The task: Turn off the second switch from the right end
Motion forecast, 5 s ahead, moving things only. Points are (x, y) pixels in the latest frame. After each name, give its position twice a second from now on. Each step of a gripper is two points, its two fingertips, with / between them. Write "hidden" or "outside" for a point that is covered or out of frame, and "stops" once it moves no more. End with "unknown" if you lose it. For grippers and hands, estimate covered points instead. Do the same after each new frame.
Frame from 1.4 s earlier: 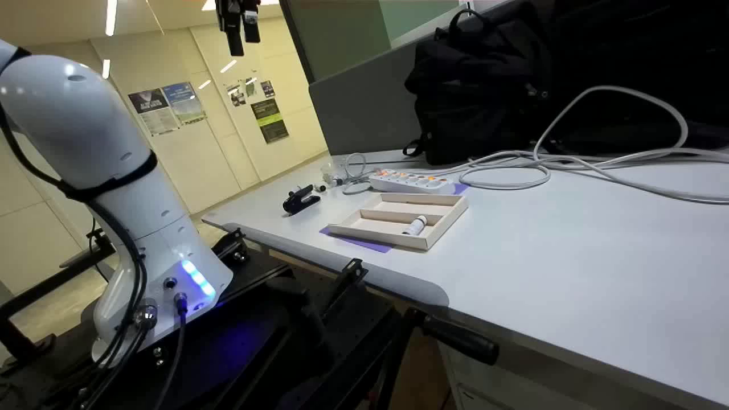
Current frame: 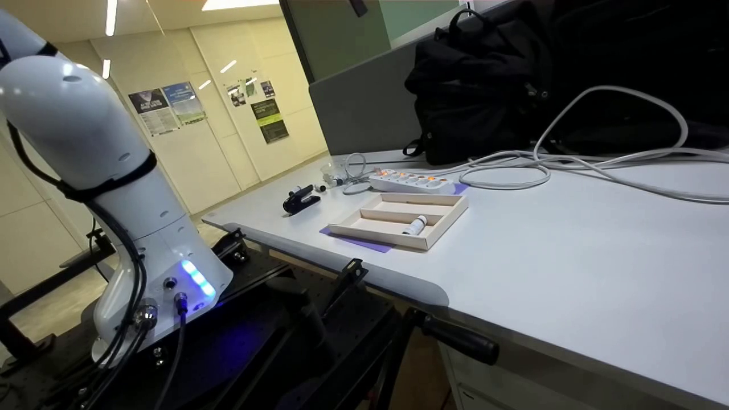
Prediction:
black robot gripper: (359, 16)/(363, 14) (385, 25)/(406, 14) (408, 39)/(442, 21) (407, 84)/(434, 73) (407, 129)/(426, 126) (412, 161)/(421, 162) (422, 169)/(425, 169) (429, 176)/(433, 175) (433, 179)/(436, 179) (430, 178)/(434, 178) (424, 178)/(427, 178)

